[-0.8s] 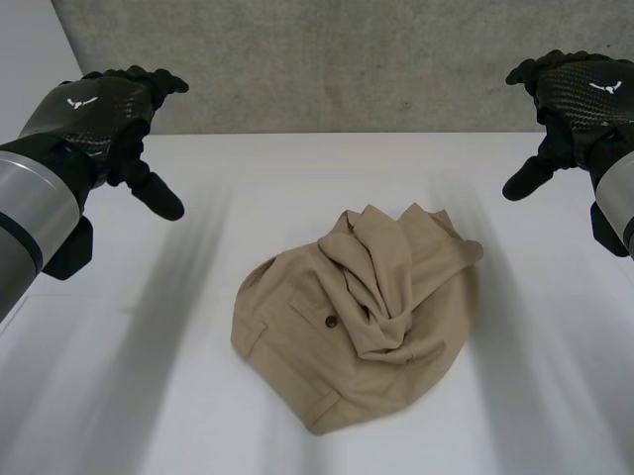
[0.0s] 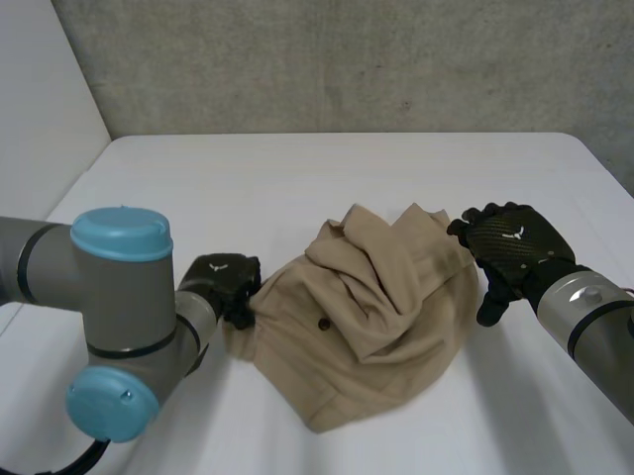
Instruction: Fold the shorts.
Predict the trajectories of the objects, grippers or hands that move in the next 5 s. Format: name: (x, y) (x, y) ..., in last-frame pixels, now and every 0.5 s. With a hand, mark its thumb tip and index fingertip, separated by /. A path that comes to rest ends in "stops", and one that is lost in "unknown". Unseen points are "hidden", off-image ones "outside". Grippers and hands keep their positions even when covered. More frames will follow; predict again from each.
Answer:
khaki shorts: (357, 316) (341, 287) (327, 263) (325, 264) (323, 264) (342, 261) (375, 256) (392, 161) (388, 167) (358, 108) (346, 175)
left robot hand: (247, 322)/(256, 295) (355, 302)/(366, 231) (421, 289)/(433, 183) (315, 300)/(332, 203) (210, 310)/(231, 223) (204, 305)/(225, 224) (264, 290)/(284, 213) (217, 116)/(234, 76) (210, 80)/(222, 56) (208, 58)/(217, 38) (218, 212)/(233, 179)
right robot hand: (484, 320)/(451, 231) (513, 300)/(488, 208) (520, 282)/(502, 193) (442, 273)/(424, 206) (364, 263)/(346, 220) (369, 248)/(354, 217) (431, 229)/(418, 202) (558, 97)/(549, 71) (560, 76)/(548, 46) (515, 71)/(507, 39) (489, 214)/(473, 184)

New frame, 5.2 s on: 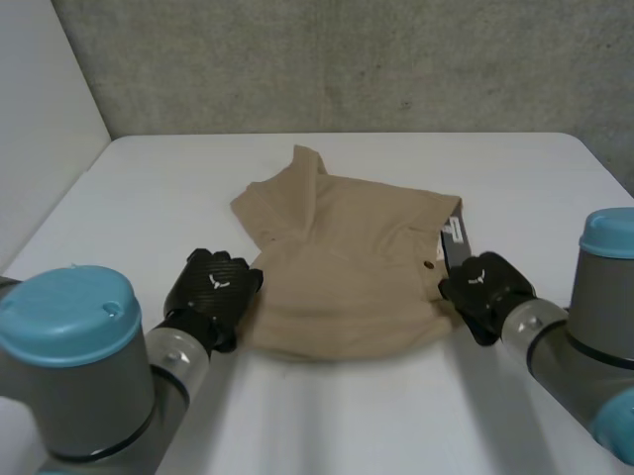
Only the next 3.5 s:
khaki shorts: (349, 264) (344, 285) (344, 285) (344, 283) (348, 273) (350, 206) (352, 125) (354, 44)
left robot hand: (233, 342)/(254, 299) (201, 365)/(229, 280) (208, 397)/(231, 342) (217, 362)/(234, 323) (220, 311)/(232, 286) outside outside outside
right robot hand: (472, 328)/(448, 299) (491, 354)/(454, 269) (466, 381)/(433, 320) (464, 379)/(434, 321) (458, 366)/(433, 311) outside outside outside

